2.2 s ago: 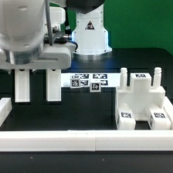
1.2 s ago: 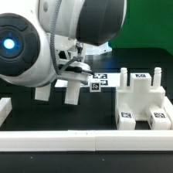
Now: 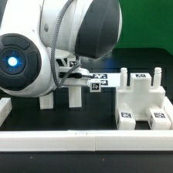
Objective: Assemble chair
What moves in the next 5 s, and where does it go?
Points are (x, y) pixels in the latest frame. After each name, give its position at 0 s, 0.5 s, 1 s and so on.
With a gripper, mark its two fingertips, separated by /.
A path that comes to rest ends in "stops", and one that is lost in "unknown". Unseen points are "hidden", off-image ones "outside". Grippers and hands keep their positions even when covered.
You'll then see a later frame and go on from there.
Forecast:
gripper: (35, 79)/(58, 80) (29, 81)/(57, 82) (20, 84)/(51, 85) (16, 83)/(45, 84) (9, 84)/(34, 83) (15, 76)/(29, 79) (15, 79)/(19, 83) (29, 79)/(27, 85) (36, 80)/(35, 87) (43, 80)/(43, 87) (45, 81)/(45, 87)

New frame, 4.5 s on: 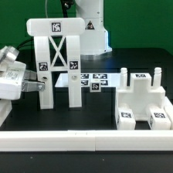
white chair backrest: (57, 61) (55, 58) (53, 56) (47, 43) (44, 53) (41, 64) (40, 69) (35, 71) (27, 75) (22, 76) (36, 83)
gripper: (43, 80)/(43, 87) (45, 81)/(45, 87) (44, 82)/(45, 85) (31, 58)/(31, 57) (26, 56)/(26, 54) (15, 62)/(20, 59) (16, 64)/(24, 61) (16, 64)/(25, 61) (11, 63)/(24, 61) (10, 64)/(24, 63) (14, 66)/(28, 66)

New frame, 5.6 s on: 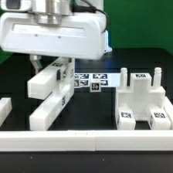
white chair backrest: (52, 91) (47, 92) (41, 93) (37, 96) (36, 100) (38, 102) (40, 105) (42, 108) (42, 108) (42, 108) (44, 109)
gripper: (44, 77)/(58, 79) (37, 72)/(50, 75) (47, 76)/(59, 83) (33, 79)/(44, 87) (40, 86)/(51, 95) (35, 81)/(56, 99) (32, 87)/(58, 104) (27, 92)/(56, 103) (34, 97)/(63, 102) (38, 98)/(65, 103) (45, 112)/(71, 117)

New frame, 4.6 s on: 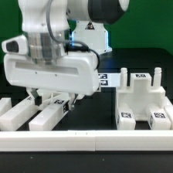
white chair backrest: (42, 108) (44, 109) (46, 108) (48, 90) (67, 70) (108, 58) (124, 57) (132, 59) (141, 61) (142, 66) (141, 71)
gripper: (39, 101)/(66, 106) (46, 114)/(72, 118) (52, 116)/(64, 118) (57, 94)/(69, 95) (83, 71)/(97, 71) (106, 64)/(121, 65) (141, 62)/(156, 63) (145, 64)/(159, 64) (148, 64)/(162, 64) (151, 68)/(165, 68) (151, 76)/(165, 76)

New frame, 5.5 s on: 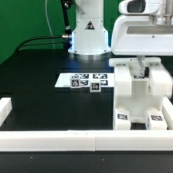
white chair backrest: (141, 77) (140, 79) (138, 81) (137, 83) stops
white chair seat with legs: (139, 102) (138, 102) (137, 102) stops
gripper: (150, 77)/(170, 77) (144, 76)/outside (129, 52)/(163, 52) (125, 51)/(159, 49) (115, 46)/(148, 43) (92, 51)/(122, 48) (87, 51)/(116, 48) (62, 59)/(88, 58) (53, 67)/(77, 67) (53, 69)/(77, 69) (57, 74)/(80, 74)

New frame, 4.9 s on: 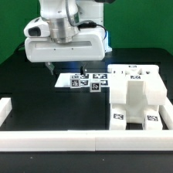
white cube nut: (95, 85) (95, 85) (95, 85) (95, 85) (94, 85) (89, 81) (76, 75) (64, 80) (52, 85) (44, 88) (44, 88)
gripper: (57, 74)/(80, 74) (72, 70)/(96, 67) (77, 72)/(101, 69) (82, 80)/(105, 78) (82, 85)/(104, 83) (88, 84)/(98, 83) (65, 71)/(76, 70) (52, 78)/(62, 78) (43, 84)/(53, 84) (37, 86)/(49, 87) (28, 84)/(51, 84)

